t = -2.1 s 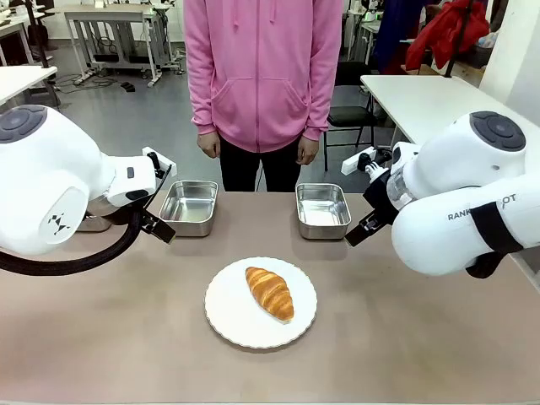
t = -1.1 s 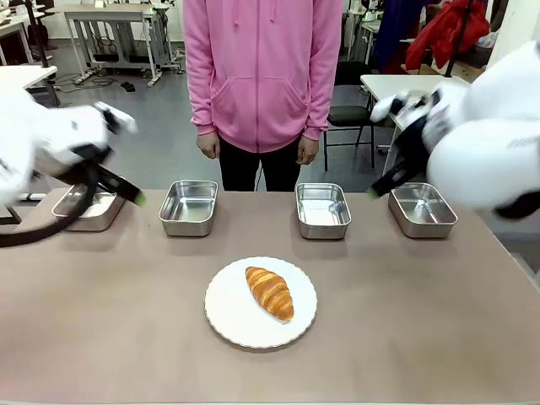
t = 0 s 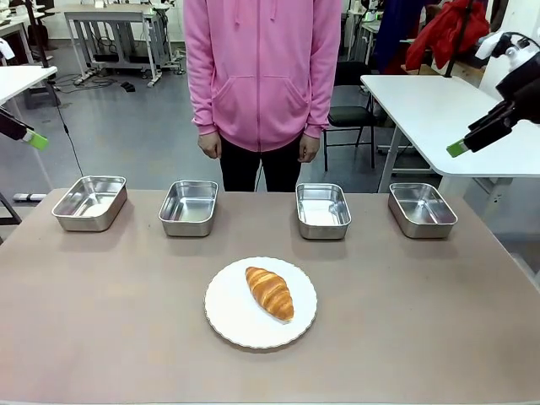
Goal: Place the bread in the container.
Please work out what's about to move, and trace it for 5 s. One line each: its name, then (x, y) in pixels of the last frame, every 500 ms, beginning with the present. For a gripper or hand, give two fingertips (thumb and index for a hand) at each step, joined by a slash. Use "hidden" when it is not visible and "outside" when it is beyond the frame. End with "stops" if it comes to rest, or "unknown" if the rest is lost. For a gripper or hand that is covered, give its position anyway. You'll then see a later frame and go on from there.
robot's left gripper: (43, 146)/(32, 133) (9, 130)/outside outside outside stops
robot's right gripper: (471, 133)/(450, 152) (516, 109)/(496, 124) (521, 97)/(503, 110) stops

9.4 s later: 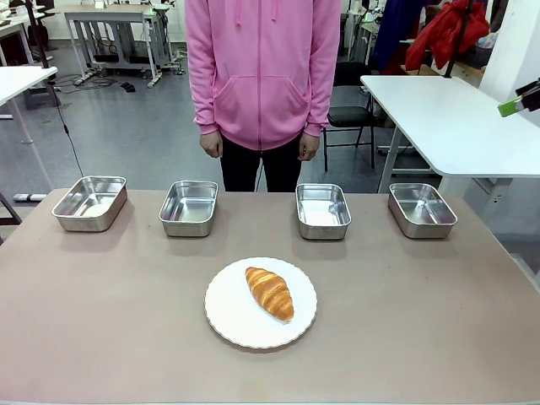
hand on the left: (221, 157)/(216, 157) (222, 157)/(217, 157) (223, 157)/(218, 157) (223, 157)/(218, 158) (212, 162)/(205, 166) (204, 168)/(196, 174) (205, 172)/(198, 181) (207, 174)/(198, 181) (209, 174)/(198, 181) (208, 173)/(199, 181) (204, 170)/(198, 181)
hand on the right: (300, 159)/(305, 159) (300, 159)/(305, 160) (301, 159)/(306, 160) (301, 159)/(306, 160) (304, 159)/(308, 160) (308, 158)/(312, 159) (325, 159)/(329, 161) (346, 159)/(351, 160) (346, 159)/(351, 160) (329, 158)/(334, 160) (308, 156)/(313, 157)
robot's left gripper: outside outside outside outside outside outside outside outside outside (9, 103)/(1, 96) (144, 118)/(119, 115)

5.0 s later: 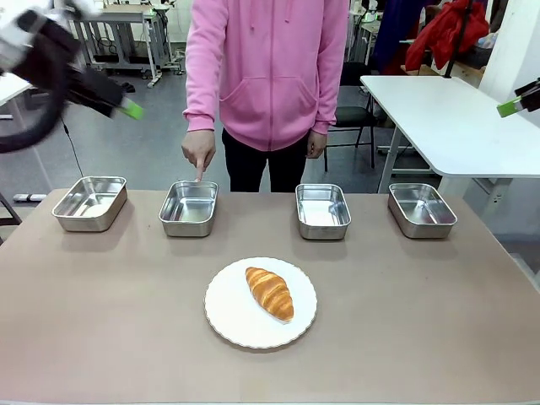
hand on the right: (308, 156)/(313, 157) (306, 152)/(310, 153) (321, 154)/(325, 155) (315, 155)/(320, 156) (310, 156)/(314, 158) (305, 157)/(309, 159) stops
robot's left gripper: (144, 118)/(119, 115) (237, 174)/(200, 179) (240, 195)/(200, 202) (242, 195)/(202, 202) (261, 228)/(218, 240) (290, 251)/(253, 271) (292, 267)/(253, 286) (287, 275)/(248, 294) (287, 286)/(250, 304) (280, 291)/(260, 300) (280, 290)/(264, 297)

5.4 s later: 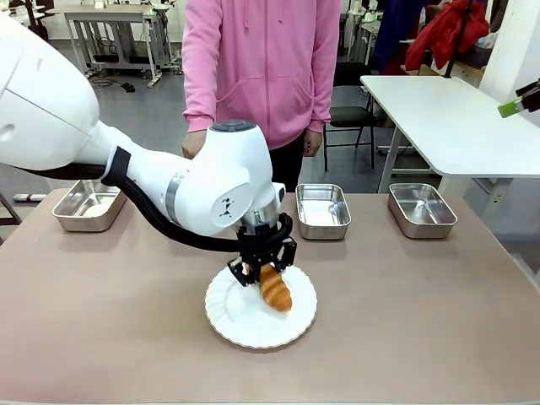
golden croissant: (272, 285) (231, 240) (191, 196) (191, 193) (192, 191) (194, 200) (197, 208) stops
hand on the left: (204, 170)/(197, 181) (205, 170)/(198, 181) (205, 170)/(198, 181) (205, 170)/(198, 181) (205, 170)/(198, 181) (205, 170)/(198, 181) (206, 170)/(198, 181) (205, 167)/(197, 176) (203, 165)/(195, 171) (219, 157)/(214, 157) (224, 158)/(219, 156)
robot's left gripper: (279, 284)/(262, 291) (240, 225)/(222, 229) (204, 199)/(187, 202) (202, 194)/(188, 195) (211, 190)/(180, 192) (211, 194)/(183, 195) (213, 193)/(180, 194) (214, 194)/(181, 195) (203, 181)/(167, 182) (162, 209)/(118, 207) (151, 233)/(104, 233)

